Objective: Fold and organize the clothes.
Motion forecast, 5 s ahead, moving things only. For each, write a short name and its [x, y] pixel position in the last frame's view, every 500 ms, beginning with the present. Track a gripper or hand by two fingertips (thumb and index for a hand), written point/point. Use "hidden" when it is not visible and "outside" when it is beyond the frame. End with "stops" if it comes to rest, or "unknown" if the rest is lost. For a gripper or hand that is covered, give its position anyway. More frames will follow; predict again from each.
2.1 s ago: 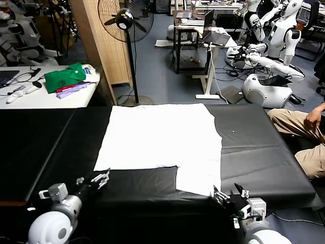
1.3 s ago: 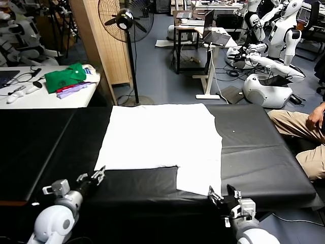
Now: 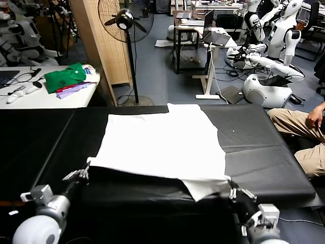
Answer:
white T-shirt with logo: [164, 147] [162, 138] [160, 135] [159, 134] [159, 134] [159, 134] [160, 135] [160, 136] [160, 136] [161, 141] [163, 154]
robot's left gripper: [90, 161]/[92, 161] [93, 149]/[95, 149] [93, 144]/[95, 144] [92, 143]/[99, 143] [86, 152]/[104, 151] [93, 160]/[104, 158] [95, 158]/[96, 158] [91, 156]/[99, 155] [92, 156]/[103, 154] [90, 162]/[92, 162] [88, 180]/[90, 180]
robot's right gripper: [229, 166]/[227, 166] [218, 143]/[217, 143] [213, 136]/[212, 136] [216, 138]/[204, 140] [221, 152]/[204, 156] [212, 157]/[207, 158] [212, 158]/[211, 159] [212, 158]/[211, 158] [213, 157]/[211, 158] [221, 168]/[219, 168] [227, 187]/[225, 188]

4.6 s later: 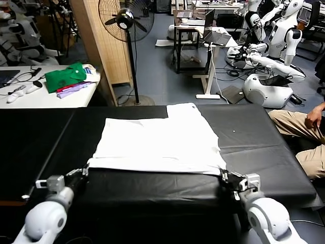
white T-shirt with logo: [161, 143] [163, 157] [162, 160] [161, 161] [161, 161] [161, 161] [160, 161] [159, 160] [157, 162] [156, 166] [156, 171]
robot's left gripper: [89, 165]/[91, 165] [88, 184]/[89, 184] [81, 188]/[90, 189] [78, 157]/[99, 158] [92, 135]/[109, 134] [98, 134]/[114, 133] [100, 136]/[113, 135] [105, 131]/[106, 131] [100, 130]/[102, 130] [95, 138]/[97, 138] [93, 144]/[95, 144]
robot's right gripper: [223, 173]/[222, 173] [227, 188]/[226, 188] [234, 183]/[217, 187] [233, 139]/[213, 142] [215, 115]/[199, 117] [207, 118]/[192, 119] [201, 122]/[194, 122] [199, 119]/[198, 119] [204, 120]/[203, 120] [216, 138]/[214, 138] [222, 153]/[220, 154]

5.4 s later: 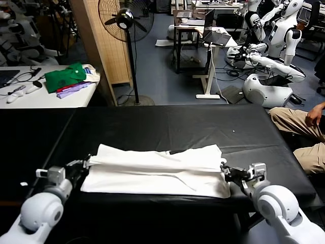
white T-shirt with logo: [156, 173] [156, 173] [156, 173] [156, 173] [156, 173] [156, 172] [156, 172] [156, 172] [152, 172] [145, 171] [133, 170]
robot's left gripper: [91, 155]/[92, 156] [85, 166]/[97, 168] [85, 148]/[104, 148] [91, 148]/[109, 148] [101, 150]/[103, 150] [94, 151]/[96, 151] [87, 152]/[102, 152] [85, 161]/[103, 158] [90, 168]/[105, 166] [98, 169]/[100, 169] [72, 165]/[74, 165]
robot's right gripper: [220, 166]/[219, 167] [230, 158]/[215, 160] [227, 146]/[209, 146] [218, 149]/[202, 149] [207, 150]/[205, 150] [213, 149]/[211, 149] [221, 148]/[205, 149] [219, 147]/[201, 150] [219, 147]/[200, 150] [218, 147]/[199, 150] [215, 149]/[196, 152]

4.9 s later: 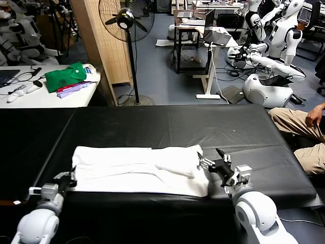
white T-shirt with logo: [139, 171] [110, 169] [114, 169] [125, 169] [130, 169] stops
robot's left gripper: [78, 166]/[80, 166] [47, 159]/[49, 159] [65, 156]/[67, 156] [132, 155]/[134, 155] [149, 156]/[151, 156] [156, 158]/[160, 158] [140, 149]/[158, 150] [112, 150]/[131, 151] [109, 153]/[128, 154] [101, 154]/[119, 153] [96, 161]/[108, 153]
robot's right gripper: [216, 148]/[197, 151] [215, 148]/[196, 152] [217, 150]/[198, 153] [224, 153]/[205, 154] [222, 153]/[203, 154] [219, 154]/[200, 156] [196, 153]/[178, 158] [159, 147]/[143, 159] [161, 140]/[146, 150] [193, 135]/[176, 144] [193, 145]/[174, 151]

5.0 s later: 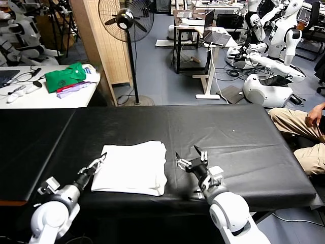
white T-shirt with logo: [131, 169] [131, 169] [129, 168] [95, 162] [80, 157] [111, 163] [131, 170] [136, 173] [146, 171] [172, 166] [197, 161]
human hand: [312, 124]/[318, 126] [313, 125]/[319, 126] [313, 124]/[318, 126] [313, 124]/[318, 126] [313, 124]/[318, 126] [313, 124]/[319, 126] [313, 124]/[318, 126] [311, 124]/[317, 125] [312, 121]/[318, 123] [317, 115]/[321, 116] [321, 109]/[324, 110]
robot's left gripper: [96, 161]/[108, 153] [99, 168]/[109, 159] [103, 162]/[104, 161] [73, 155]/[76, 155] [56, 138]/[58, 139] [139, 158]/[141, 159] [161, 163]/[167, 165] [148, 151]/[168, 160] [137, 151]/[157, 159] [131, 151]/[152, 159] [127, 150]/[148, 157]
robot's right gripper: [193, 145]/[174, 151] [194, 147]/[175, 152] [195, 147]/[176, 152] [207, 151]/[188, 155] [207, 153]/[187, 156] [213, 156]/[193, 159] [203, 162]/[184, 166] [187, 172]/[169, 172] [177, 171]/[167, 171] [177, 162]/[175, 162] [227, 148]/[226, 149]

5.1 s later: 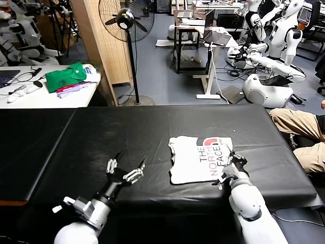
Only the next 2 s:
human hand: [322, 108]/[324, 109] [323, 107]/[324, 108] [321, 106]/[323, 108] [317, 106]/[321, 109] [315, 107]/[319, 110]
robot's left gripper: [127, 150]/[147, 157] [121, 149]/[142, 155] [104, 160]/[125, 164] [85, 187]/[106, 189] [77, 199]/[100, 200]
robot's right gripper: [230, 148]/[228, 149] [243, 140]/[226, 145] [242, 159]/[220, 162] [243, 180]/[219, 182] [244, 199]/[221, 200]

